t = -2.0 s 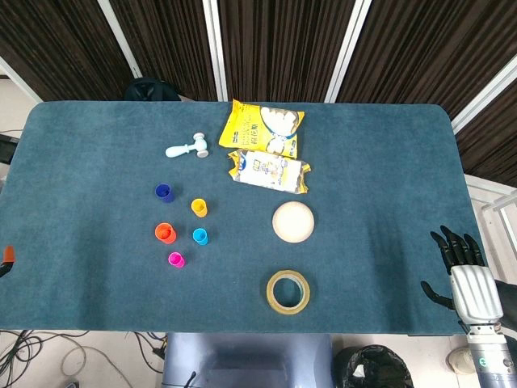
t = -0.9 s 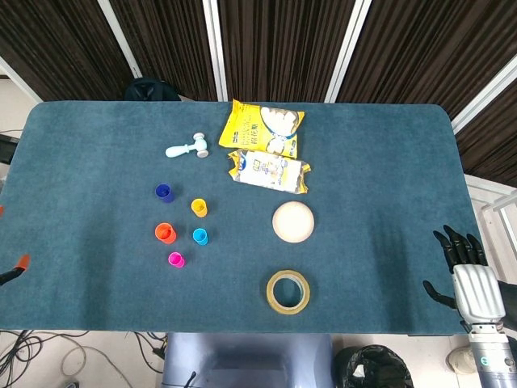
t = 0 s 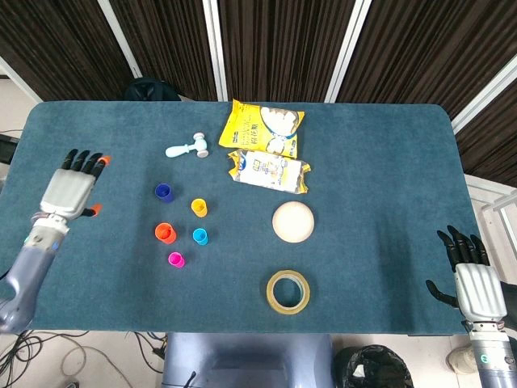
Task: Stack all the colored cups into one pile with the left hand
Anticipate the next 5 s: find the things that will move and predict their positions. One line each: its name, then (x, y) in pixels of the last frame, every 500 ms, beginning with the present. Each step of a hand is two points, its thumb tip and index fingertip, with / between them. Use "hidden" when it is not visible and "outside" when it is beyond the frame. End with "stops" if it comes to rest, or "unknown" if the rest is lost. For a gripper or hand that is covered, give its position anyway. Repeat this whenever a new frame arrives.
dark blue cup: (165, 193) (165, 193) (165, 193) (165, 193) (165, 193) (164, 192) (166, 192) (177, 199) (166, 219) (165, 225) (167, 229)
left robot hand: (99, 206)/(108, 158) (132, 202)/(144, 162) (148, 199)/(158, 163) (156, 204)/(167, 175) (165, 202)/(174, 180) (162, 200)/(169, 181) (164, 199)/(172, 180) (173, 207)/(185, 187) (160, 227)/(176, 207) (159, 233)/(175, 214) (161, 238)/(177, 218)

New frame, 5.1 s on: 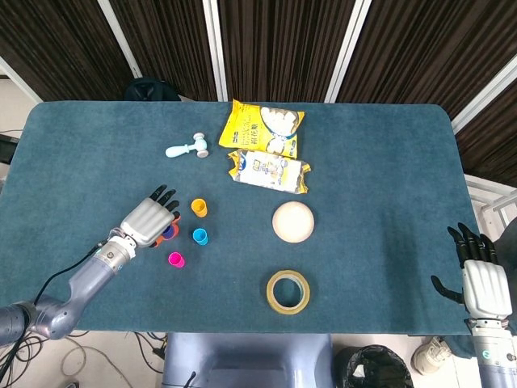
yellow cup: (200, 208) (200, 208) (200, 208) (200, 208) (200, 208) (200, 208) (199, 207) (191, 205) (170, 210) (150, 219) (161, 222)
left robot hand: (162, 238)/(178, 219) (165, 227)/(187, 195) (180, 213)/(203, 176) (192, 212)/(212, 178) (194, 218)/(209, 192) (197, 216)/(207, 197) (197, 214)/(206, 198) (188, 213)/(198, 196) (166, 219)/(177, 201) (147, 228)/(157, 209) (157, 230)/(169, 209)

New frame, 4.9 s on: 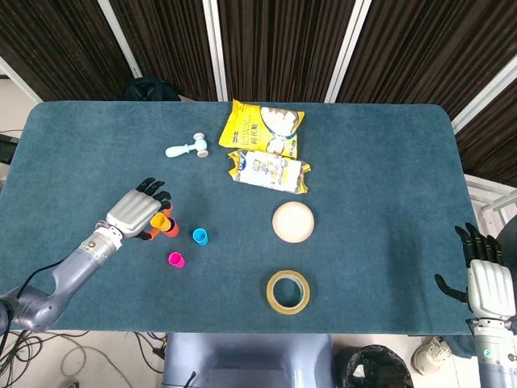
light blue cup: (200, 236) (200, 236) (200, 236) (200, 236) (200, 236) (200, 236) (200, 236) (201, 233) (190, 222) (162, 220) (162, 223)
left robot hand: (157, 230)/(167, 212) (158, 229)/(175, 199) (167, 236)/(188, 202) (178, 245)/(201, 212) (190, 247)/(209, 221) (193, 245)/(208, 226) (194, 243)/(206, 228) (195, 239)/(206, 225) (184, 229)/(195, 213) (156, 228)/(166, 210) (156, 229)/(166, 212)

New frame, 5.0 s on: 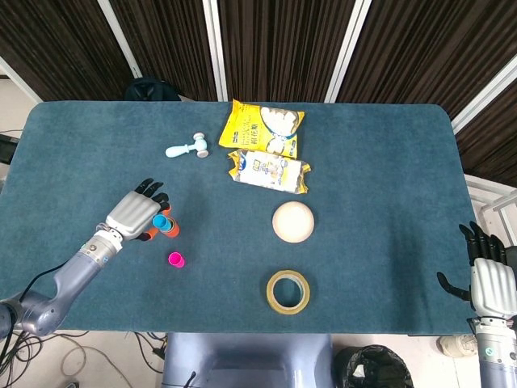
pink cup: (177, 259) (177, 259) (177, 259) (177, 259) (177, 259) (177, 259) (177, 252) (173, 228) (160, 216) (163, 221) (167, 225)
left robot hand: (156, 230)/(166, 213) (157, 234)/(177, 201) (164, 256)/(187, 224) (164, 265)/(188, 236) (168, 269)/(188, 245) (170, 266)/(182, 251) (171, 257)/(181, 244) (167, 234)/(177, 220) (155, 222)/(163, 207) (155, 226)/(166, 207) (154, 229)/(170, 201)

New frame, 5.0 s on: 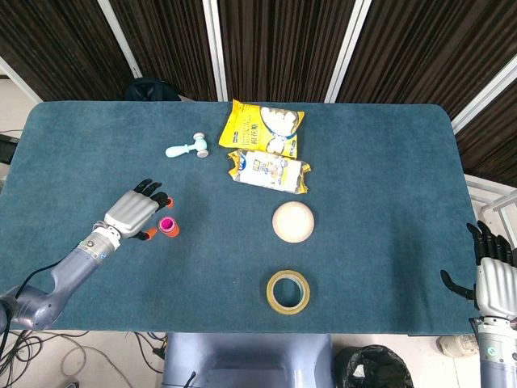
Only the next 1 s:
left robot hand: (155, 230)/(170, 203) (145, 225)/(160, 181) (74, 251)/(69, 200)
right robot hand: (442, 272)/(468, 224) (440, 272)/(465, 225) (434, 276)/(451, 226)

